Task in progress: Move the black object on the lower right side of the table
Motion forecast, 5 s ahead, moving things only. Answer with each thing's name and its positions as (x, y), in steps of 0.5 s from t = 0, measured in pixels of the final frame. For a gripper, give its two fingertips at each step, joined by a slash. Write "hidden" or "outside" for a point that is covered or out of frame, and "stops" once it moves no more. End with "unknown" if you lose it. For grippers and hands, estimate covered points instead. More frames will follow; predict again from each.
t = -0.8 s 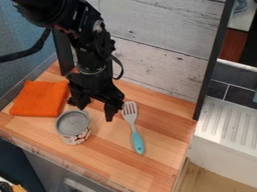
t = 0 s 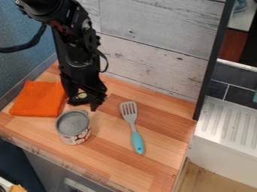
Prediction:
small black bottle: (80, 99) (80, 99) (80, 99) (80, 99) (81, 100) (82, 94) (96, 100) (128, 136) (151, 170) stops
black robot gripper: (72, 100)/(93, 111) (70, 91)/(86, 104) (69, 87)/(82, 101) (74, 93)/(85, 107) (77, 97)/(86, 108) (77, 94)/(88, 102) (89, 101)/(103, 109) (119, 137)/(136, 146) (143, 168)/(159, 182) (144, 165)/(162, 179) (141, 148)/(166, 167)

